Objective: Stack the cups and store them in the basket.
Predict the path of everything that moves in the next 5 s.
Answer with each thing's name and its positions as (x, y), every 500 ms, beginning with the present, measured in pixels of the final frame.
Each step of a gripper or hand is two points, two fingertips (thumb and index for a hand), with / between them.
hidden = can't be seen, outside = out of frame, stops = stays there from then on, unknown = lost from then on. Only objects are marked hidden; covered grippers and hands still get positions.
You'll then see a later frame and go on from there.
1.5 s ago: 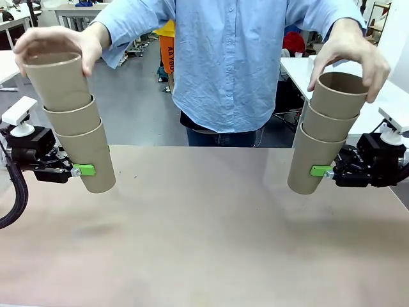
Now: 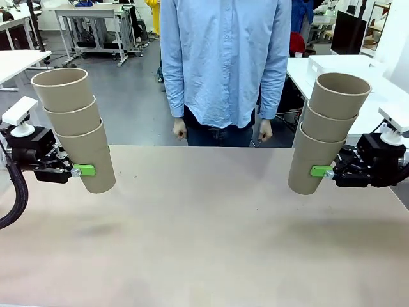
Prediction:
hand on the left: (185, 138)/(180, 139) (182, 139)/(177, 141) (179, 141)/(173, 143) (177, 139)/(171, 141) (181, 136)/(175, 138) (194, 141)/(188, 143) (225, 138)/(221, 141) (260, 127)/(256, 130) (279, 120)/(275, 123) (378, 44)/(380, 52) (371, 45)/(373, 51)
hand on the right: (260, 139)/(264, 141) (259, 139)/(262, 142) (258, 139)/(261, 142) (256, 139)/(259, 141) (258, 145)/(262, 143) (259, 128)/(262, 129) (260, 118)/(263, 119) outside outside (305, 66)/(307, 68) (309, 52)/(312, 54)

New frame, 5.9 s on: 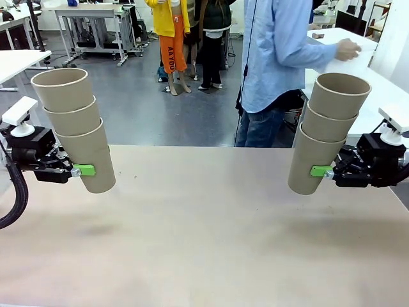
white plastic basket: (339, 51) (332, 54) (326, 58) (314, 70) (277, 91) (259, 101) (243, 112) (226, 125) (214, 151) (205, 187) (204, 186)
hand on the left: (358, 46)/(361, 50) (344, 46)/(350, 51) (329, 47)/(337, 54) (303, 57)/(311, 67) (241, 75)/(245, 87) (208, 81)/(207, 94) (188, 88)/(185, 100) (169, 95)/(164, 107) (152, 118)/(146, 129) (135, 150)/(128, 161) (132, 147)/(126, 160)
hand on the right: (316, 27)/(321, 28) (311, 29)/(317, 31) (319, 32)/(327, 34) (324, 42)/(333, 45) (316, 63)/(324, 66) (310, 75)/(317, 79) (299, 88)/(305, 93) (286, 100)/(292, 109) (281, 124)/(287, 132) (282, 156)/(288, 161) (278, 148)/(285, 159)

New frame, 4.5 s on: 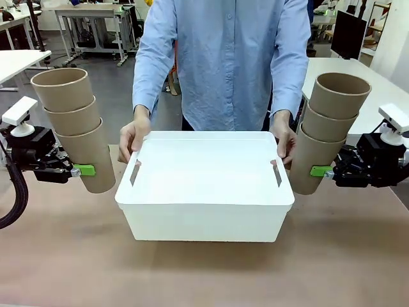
stack of beige cups: (325, 131) (325, 131) (325, 131) (325, 131) (325, 131) (325, 131) (322, 111) (280, 114) (245, 139) (230, 163) (214, 188)
white plastic basket: (205, 187) (204, 186) (205, 183) (207, 179) (208, 176) (208, 173) stops
hand on the left: (135, 150)/(128, 161) (132, 147)/(126, 160) (132, 144)/(126, 157) (136, 134)/(130, 148) (144, 122)/(137, 137) (151, 109)/(144, 125) (155, 110)/(147, 126) (155, 112)/(148, 128) stops
hand on the right: (282, 156)/(288, 161) (278, 148)/(285, 159) (279, 144)/(286, 156) (281, 145)/(287, 156) (281, 155)/(286, 164) (281, 164)/(286, 172) (283, 165)/(287, 173) (282, 166)/(286, 174) outside outside outside
robot's right gripper: (301, 148)/(310, 168) (301, 148)/(310, 168) (301, 148)/(310, 168) (301, 148)/(310, 168) (301, 148)/(310, 168) (300, 148)/(310, 169) (306, 132)/(316, 149) (282, 127)/(284, 146) (241, 161)/(237, 183) (230, 175)/(226, 196) (230, 194)/(226, 217)

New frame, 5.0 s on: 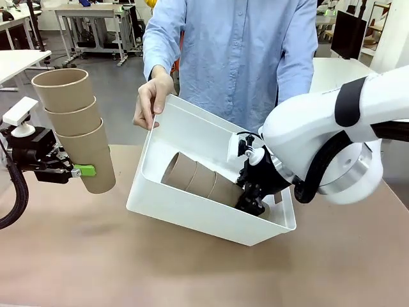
stack of beige cups: (214, 188) (214, 189) (202, 188) (207, 189) (214, 203) (224, 197) (232, 192) (234, 190) (236, 189) (233, 189) (209, 195)
white plastic basket: (210, 173) (210, 172) (202, 172) (202, 169) (207, 170) (214, 167) (220, 166) (222, 165) stops
hand on the left: (158, 113)/(151, 127) (158, 109)/(151, 125) (151, 114)/(143, 129) (151, 109)/(144, 124) (152, 114)/(145, 129) (149, 121)/(142, 136) (146, 126)/(140, 141) (147, 127)/(141, 142) (148, 128)/(142, 143) (147, 143)/(144, 158) (147, 148)/(144, 162)
hand on the right: outside outside outside outside (282, 160)/(288, 168) (289, 144)/(296, 154) (295, 131)/(302, 142) (296, 129)/(303, 140) (296, 127)/(303, 138) (292, 114)/(300, 127) (289, 112)/(297, 128)
robot's right gripper: (230, 194)/(226, 217) (230, 196)/(227, 219) (217, 190)/(211, 214) (218, 180)/(213, 206) (254, 157)/(254, 184) (322, 123)/(330, 143) (360, 122)/(373, 141) stops

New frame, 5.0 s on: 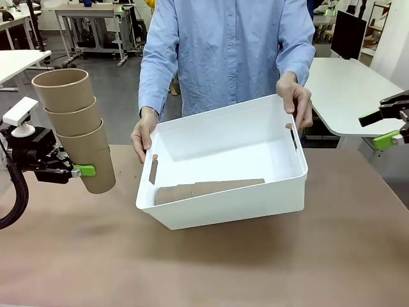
stack of beige cups: (78, 128) (107, 105) (136, 82) (167, 103) (198, 124) (210, 134) (217, 142) (221, 150) (219, 156) (215, 166) (215, 166)
robot's left gripper: (96, 171)/(109, 150) (95, 150)/(107, 131) (130, 133)/(138, 114) (159, 143)/(164, 124) (183, 157)/(185, 139) (194, 158)/(193, 141) (201, 168)/(200, 150) (206, 172)/(204, 154) (210, 172)/(208, 150) (200, 149)/(200, 130) (117, 97)/(129, 85)

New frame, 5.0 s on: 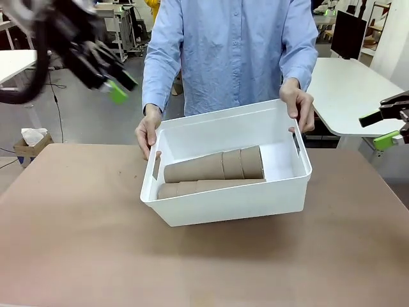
stack of beige cups: (215, 166) (210, 161) (214, 158) (216, 154) (216, 145) (215, 124) (217, 108) (213, 101) (225, 92) (253, 79) (297, 64)
stack of beige cups: (211, 194) (203, 183) (208, 179) (210, 175) (211, 166) (212, 142) (214, 122) (212, 115) (229, 106) (261, 91) (308, 71)
white plastic basket: (227, 164) (227, 160) (232, 157) (234, 154) (234, 145) (231, 122) (230, 107) (228, 104) (240, 96) (265, 83) (306, 65)
hand on the left: (151, 144)/(148, 159) (153, 118)/(148, 133) (156, 117)/(151, 131) (158, 114)/(153, 128) (158, 106)/(154, 119) (164, 84)/(160, 95) (171, 74)/(168, 83) (173, 74)/(171, 83) (184, 71)/(183, 80) (218, 63)/(221, 72) (279, 52)/(287, 58)
hand on the right: (293, 117)/(300, 131) (299, 127)/(307, 139) (303, 121)/(311, 134) (305, 117)/(313, 130) (303, 108)/(312, 121) (295, 90)/(304, 100) (286, 78)/(294, 86) (274, 74)/(282, 81) (273, 63)/(281, 66) (288, 50)/(296, 52) (310, 37)/(317, 38)
robot's left gripper: (117, 97)/(129, 85) (44, 101)/(64, 86) (49, 120)/(70, 102) stops

